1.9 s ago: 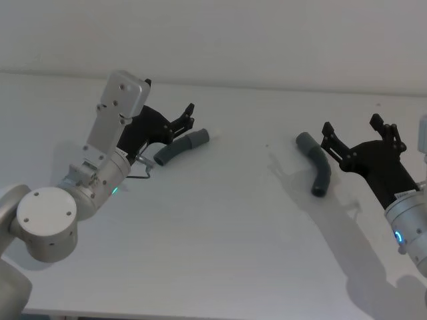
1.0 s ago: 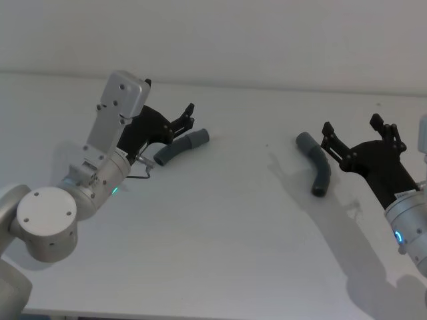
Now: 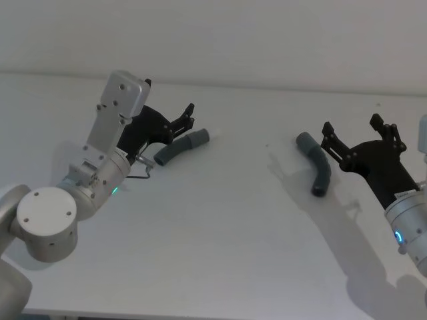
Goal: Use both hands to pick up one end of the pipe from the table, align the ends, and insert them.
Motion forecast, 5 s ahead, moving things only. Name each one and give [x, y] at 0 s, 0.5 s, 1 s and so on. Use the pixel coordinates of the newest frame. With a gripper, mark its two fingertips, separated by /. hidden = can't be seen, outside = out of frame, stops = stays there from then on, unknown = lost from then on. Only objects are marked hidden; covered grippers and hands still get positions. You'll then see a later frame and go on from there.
robot's left gripper: [151, 82]/[191, 107] [150, 84]/[190, 108] [147, 92]/[184, 120] [150, 95]/[182, 125] [160, 110]/[188, 140] [164, 114]/[191, 144] [171, 117]/[196, 147] [175, 116]/[200, 146] [175, 116]/[201, 145] [176, 119]/[201, 148] [178, 122]/[199, 146]

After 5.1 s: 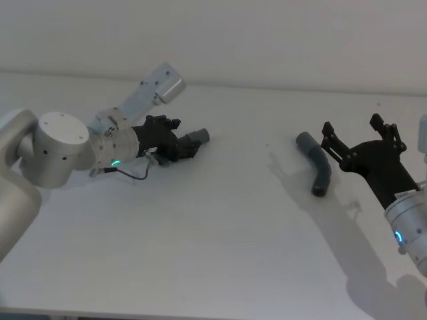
robot's left gripper: [179, 123]/[198, 145] [184, 129]/[192, 139] [184, 129]/[192, 139] [181, 126]/[196, 143] [176, 120]/[201, 149] [181, 124]/[206, 152] [184, 128]/[208, 155] [187, 132]/[206, 152] [191, 137]/[200, 146] stops
robot's right gripper: [326, 124]/[373, 115] [326, 124]/[373, 115] [326, 124]/[373, 115] [326, 124]/[373, 115] [326, 124]/[373, 115] [326, 124]/[373, 115] [326, 124]/[373, 115] [326, 124]/[373, 115] [326, 124]/[372, 115] [315, 121]/[358, 109] [293, 132]/[331, 119]

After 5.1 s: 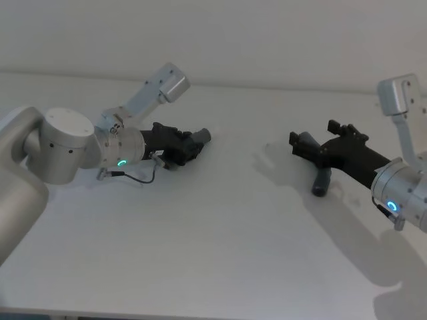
gray hose with white connector: [189, 145] [189, 145] [189, 145] [189, 145] [189, 145] [189, 145] [189, 145] [189, 145] [189, 145] [189, 142] [192, 132]
robot's left gripper: [191, 137]/[200, 147] [191, 137]/[200, 147] [191, 137]/[200, 147] [191, 137]/[200, 147] [191, 137]/[200, 147] [191, 137]/[200, 147] [191, 137]/[200, 147] [191, 137]/[200, 147] [191, 137]/[200, 147] [191, 136]/[200, 146] [194, 120]/[203, 130]
robot's right gripper: [291, 136]/[328, 122] [292, 151]/[328, 137] [295, 157]/[330, 143] [293, 160]/[328, 147] [294, 161]/[328, 148] [295, 162]/[328, 149] [301, 160]/[321, 152] [309, 158]/[316, 155] [309, 158]/[316, 155] [309, 156]/[316, 153] [313, 146]/[319, 143]

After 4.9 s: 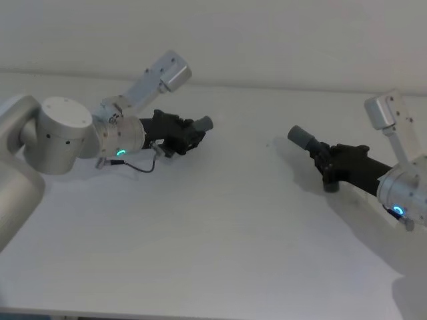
gray hose with white connector: [191, 132] [195, 130] [199, 128] [198, 130] [197, 134] [200, 139] [208, 148] [212, 153] [214, 155] [214, 155] [219, 152]
gray hose with open socket: [319, 155] [317, 160] [315, 164] [315, 172] [318, 179] [320, 182] stops
robot's left gripper: [193, 124]/[202, 134] [200, 109]/[208, 121] [208, 114]/[213, 128] [206, 122]/[208, 137] [206, 127]/[207, 142] [209, 132]/[209, 148] [219, 144]/[217, 161] [224, 148]/[221, 165] [225, 149]/[222, 167] [225, 149]/[221, 167] [230, 147]/[225, 165]
robot's right gripper: [312, 149]/[318, 145] [314, 145]/[319, 140] [307, 156]/[312, 149] [306, 170]/[309, 162] [310, 179]/[312, 170] [312, 181]/[313, 172] stops

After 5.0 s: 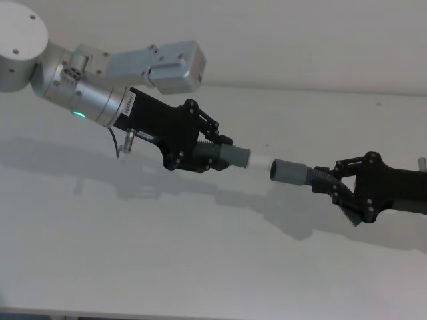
gray hose with open socket: [321, 183] [321, 183] [323, 183] [324, 182] [326, 182] [328, 181] [329, 180] [324, 184] [320, 186] [320, 184] [322, 181]
robot's left gripper: [230, 147]/[225, 165] [234, 146]/[230, 164] [236, 145]/[231, 164] [237, 145]/[233, 164] [237, 145]/[233, 164] [237, 145]/[233, 164] [237, 145]/[232, 164] [237, 145]/[232, 164] [236, 145]/[232, 163] [236, 148]/[231, 167] [235, 155]/[230, 174]

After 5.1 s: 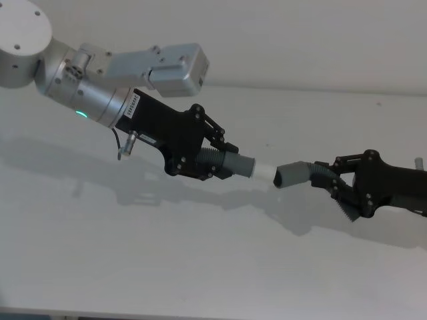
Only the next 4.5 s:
gray hose with white connector: [223, 159] [222, 155] [218, 150] [209, 144] [206, 142] [207, 142] [208, 145] [211, 149] [213, 150] [215, 149]
gray hose with open socket: [322, 181] [321, 179] [320, 177] [318, 176] [315, 174] [313, 173] [314, 174] [317, 176] [316, 175] [315, 173]
robot's left gripper: [236, 155]/[230, 174] [236, 152]/[231, 171] [227, 144]/[223, 162] [218, 138]/[214, 156] [216, 137]/[213, 154] [216, 137]/[212, 154] [220, 141]/[216, 159] [222, 145]/[218, 163] [225, 145]/[220, 163] [226, 147]/[221, 165]
robot's right gripper: [312, 176]/[314, 168] [313, 175]/[314, 167] [312, 175]/[313, 166] [310, 174]/[312, 166] [306, 172]/[308, 163] [305, 171]/[306, 163] [307, 171]/[309, 163] [309, 173]/[311, 165] [307, 175]/[309, 167] [305, 172]/[307, 163]

